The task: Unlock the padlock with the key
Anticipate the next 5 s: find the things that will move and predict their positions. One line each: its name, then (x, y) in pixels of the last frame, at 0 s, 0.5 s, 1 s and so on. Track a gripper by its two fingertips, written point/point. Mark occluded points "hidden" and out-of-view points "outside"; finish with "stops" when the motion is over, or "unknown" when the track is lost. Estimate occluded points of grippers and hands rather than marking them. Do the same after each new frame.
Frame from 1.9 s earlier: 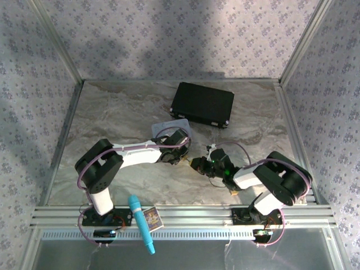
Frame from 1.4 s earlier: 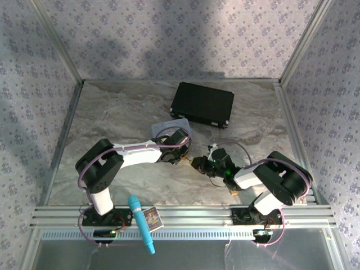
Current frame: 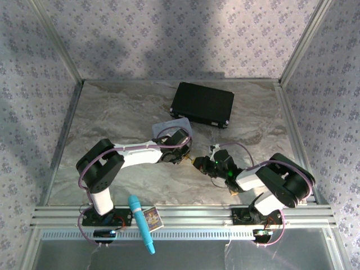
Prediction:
brass padlock: (184, 156) (185, 156) (186, 157) (184, 158) (183, 159) (182, 160) (181, 161) (180, 161) (180, 161) stops
small key: (191, 159) (191, 159) (192, 160) (190, 161) (189, 163) (187, 164) (186, 165) (185, 165) (185, 164) stops
robot's left gripper: (183, 156)/(186, 152) (185, 156)/(187, 153) (184, 156)/(187, 153) (185, 157)/(188, 154) (184, 158)/(187, 154) (179, 161)/(182, 158) (179, 160)/(182, 157) (178, 161)/(181, 158) (178, 161)/(181, 158) (177, 159)/(180, 156) (176, 158)/(179, 155)
robot's right gripper: (193, 161)/(193, 161) (192, 160)/(192, 160) (191, 159)/(191, 159) (192, 159)/(196, 161) (193, 162)/(208, 154) (191, 161)/(200, 153) (188, 162)/(195, 160) (186, 163)/(190, 163) (184, 164)/(185, 164) (183, 162)/(183, 162) (182, 161)/(182, 161)

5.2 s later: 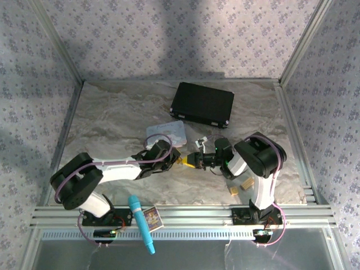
small key: (182, 163) (182, 167) (183, 165) (182, 167) (181, 169) (182, 170) (184, 169) (184, 171) (183, 173) (183, 172) (184, 169)
robot's left gripper: (176, 158)/(179, 155) (176, 161)/(179, 158) (178, 162)/(181, 159) (175, 163)/(179, 161) (168, 167)/(184, 159) (169, 166)/(180, 162) (180, 156)/(186, 154) (180, 159)/(181, 158) stops
robot's right gripper: (183, 161)/(183, 161) (185, 159)/(187, 161) (189, 166)/(196, 160) (196, 161)/(203, 155) (197, 159)/(204, 155) (196, 163)/(202, 159) (196, 163)/(202, 160) (192, 166)/(196, 163) (184, 174)/(190, 167) (182, 171)/(184, 168) (182, 170)/(182, 170)

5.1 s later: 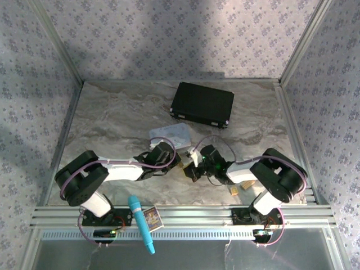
light blue lock box: (170, 140) (170, 139) (170, 140) (170, 142) (169, 143) (167, 144) (166, 145) (166, 146) (166, 150) stops
brass padlock: (179, 163) (180, 163) (179, 165) (177, 168) (174, 170) (170, 171) (167, 173) (168, 174) (169, 177) (174, 179) (181, 176)
small key: (184, 168) (185, 167) (183, 169) (180, 173) (175, 175) (168, 177) (165, 180) (166, 181) hidden (175, 185) (185, 180)
robot's left gripper: (179, 159)/(179, 159) (179, 159)/(180, 158) (179, 160)/(179, 160) (176, 163)/(177, 163) (171, 166)/(173, 165) (165, 168)/(168, 168) (160, 169)/(168, 170) (164, 172)/(169, 172) (162, 175)/(167, 176) (173, 177)/(178, 177) (172, 175)/(182, 174)
robot's right gripper: (183, 169)/(183, 169) (184, 169)/(185, 169) (188, 161)/(191, 161) (194, 152)/(199, 152) (189, 139)/(196, 137) (190, 140)/(197, 138) (191, 141)/(198, 140) stops

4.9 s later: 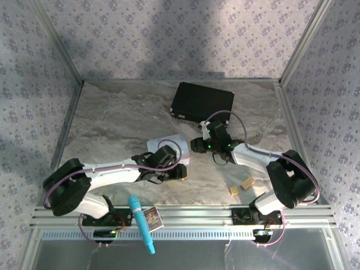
brass padlock: (181, 177) (182, 176) hidden hidden hidden hidden hidden (173, 177) hidden hidden hidden
robot's left gripper: (174, 175)/(185, 174) (173, 173)/(183, 173) (164, 176)/(174, 178) (160, 180)/(167, 182) (162, 173)/(170, 176) (164, 173)/(168, 175) (167, 174)/(168, 174) (171, 175)/(171, 175) (171, 174)/(173, 175) (170, 177)/(173, 178) (168, 178)/(170, 179)
robot's right gripper: (192, 144)/(198, 142) (193, 146)/(199, 145) (194, 146)/(200, 145) (194, 147)/(200, 145) (195, 147)/(201, 146) (195, 148)/(201, 147) (195, 148)/(201, 147) (195, 148)/(201, 147) (196, 149)/(201, 148) (196, 150)/(201, 149) (193, 144)/(200, 143)

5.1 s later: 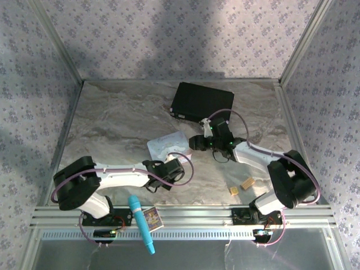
light blue lock box: (169, 149) (165, 147) (163, 146) (162, 144) (161, 144) (160, 145) stops
robot's left gripper: (166, 177)/(168, 178) (163, 172)/(164, 173) (163, 169)/(164, 170) (164, 165)/(166, 167) (164, 163)/(169, 167) (161, 164)/(167, 167) (157, 166)/(164, 170) (151, 167)/(157, 170) (154, 169)/(155, 169) (162, 161)/(162, 161) (155, 161)/(158, 162)
robot's right gripper: (190, 142)/(197, 141) (180, 145)/(185, 144) (178, 143)/(182, 142) (179, 140)/(182, 140) (178, 142)/(181, 142) (178, 144)/(181, 144) stops

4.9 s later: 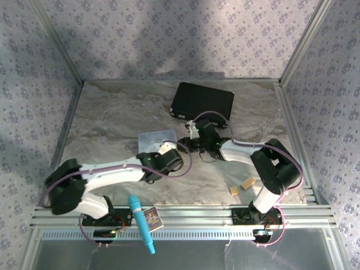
brass padlock: hidden hidden hidden hidden hidden hidden hidden (160, 156) (159, 156) hidden (173, 165)
robot's left gripper: (160, 159)/(162, 160) (139, 171)/(142, 170) (141, 171)/(143, 170) (143, 168)/(144, 168) (150, 164)/(151, 163) (158, 158)/(158, 158) (164, 153)/(165, 153) (160, 145)/(164, 144) (149, 165)/(149, 165) (154, 160)/(154, 160) (160, 159)/(160, 159)

